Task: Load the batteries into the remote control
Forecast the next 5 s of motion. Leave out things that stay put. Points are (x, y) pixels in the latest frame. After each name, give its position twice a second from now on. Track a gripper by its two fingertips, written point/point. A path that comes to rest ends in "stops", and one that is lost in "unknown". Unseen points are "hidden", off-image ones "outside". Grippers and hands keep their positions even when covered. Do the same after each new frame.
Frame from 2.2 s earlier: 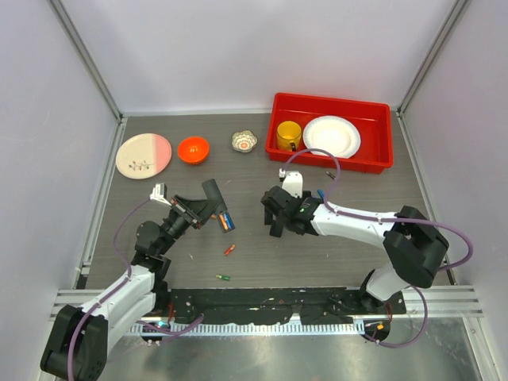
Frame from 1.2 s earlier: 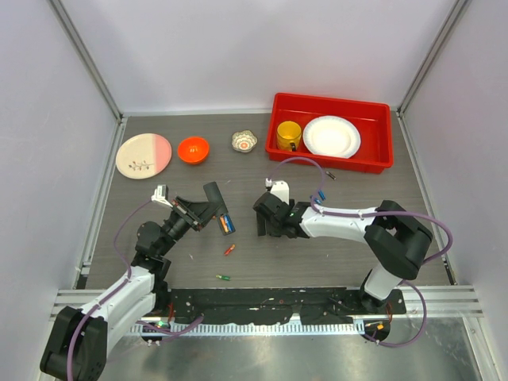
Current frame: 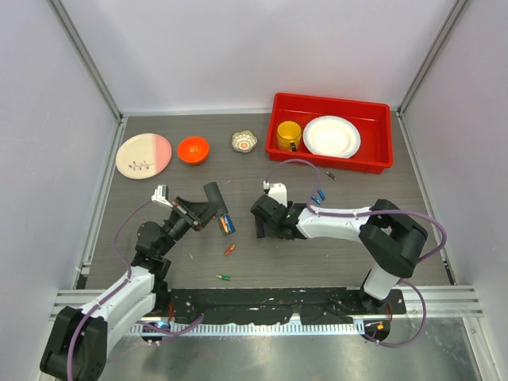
black battery cover: hidden hidden hidden (266, 228) (274, 229) (279, 235) (284, 240) stops
robot's right gripper: (262, 231)/(283, 228) (269, 229)/(281, 228) (275, 230)/(275, 230) (259, 226)/(259, 226) (272, 237)/(272, 237) (276, 233)/(276, 233) (280, 236)/(283, 238) (280, 219)/(289, 222) (273, 235)/(290, 233) (274, 237)/(294, 234) (271, 240)/(291, 236)

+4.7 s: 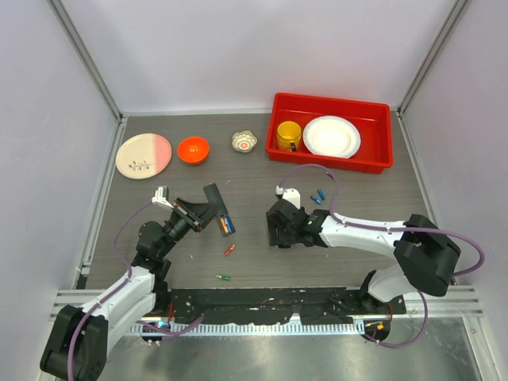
robot's right gripper: (272, 239)/(292, 235) (270, 240)/(290, 236) (270, 240)/(290, 237) (271, 242)/(289, 239) (283, 238)/(285, 238) (272, 240)/(275, 240) (276, 235)/(289, 238) (274, 238)/(295, 236) (275, 246)/(294, 241) (278, 246)/(290, 243) (281, 247)/(292, 244)

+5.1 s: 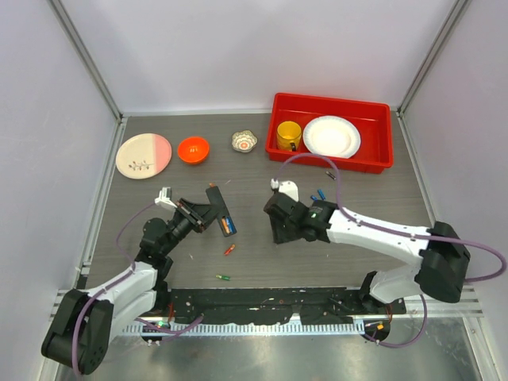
black remote control: (221, 211) (231, 202) (241, 200) (244, 202) (245, 202) (245, 202) (245, 203) (245, 204) stops
robot's left gripper: (222, 206)/(222, 204) (232, 196)/(232, 194) (245, 194)/(245, 193) (248, 195)/(248, 194) (248, 196)/(248, 194) (247, 195)/(247, 193) (247, 196)/(247, 194) (249, 198)/(249, 197) stops
robot's right gripper: (275, 236)/(287, 233) (264, 223)/(276, 219) (259, 228)/(270, 221) (255, 224)/(266, 218) stops

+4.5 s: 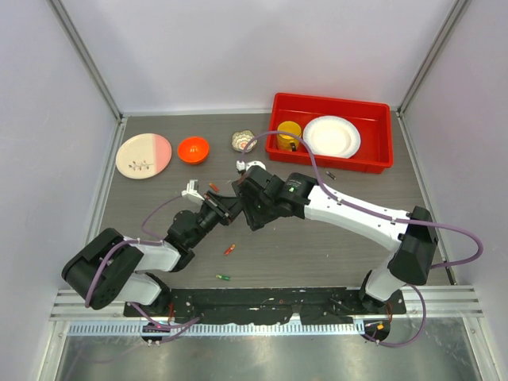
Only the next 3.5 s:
black remote control: (246, 205) (248, 206) (250, 208) (253, 209) (254, 210) (259, 211) (259, 190) (237, 200)
black battery cover: hidden hidden (256, 224) (260, 225) (260, 225) (264, 228) (263, 206) (233, 212)
robot's left gripper: (249, 198)/(249, 197) (250, 200)/(250, 199) (251, 202)/(252, 201) (255, 205)/(256, 203) (257, 205)/(257, 203) (259, 205)/(260, 204) (261, 190)/(263, 188) (237, 195)/(240, 196)
robot's right gripper: (250, 222)/(261, 217) (251, 223)/(262, 218) (253, 224)/(263, 219) (256, 225)/(267, 221) (257, 224)/(268, 220) (253, 225)/(268, 219) (279, 204)/(299, 201) (295, 207)/(315, 206)

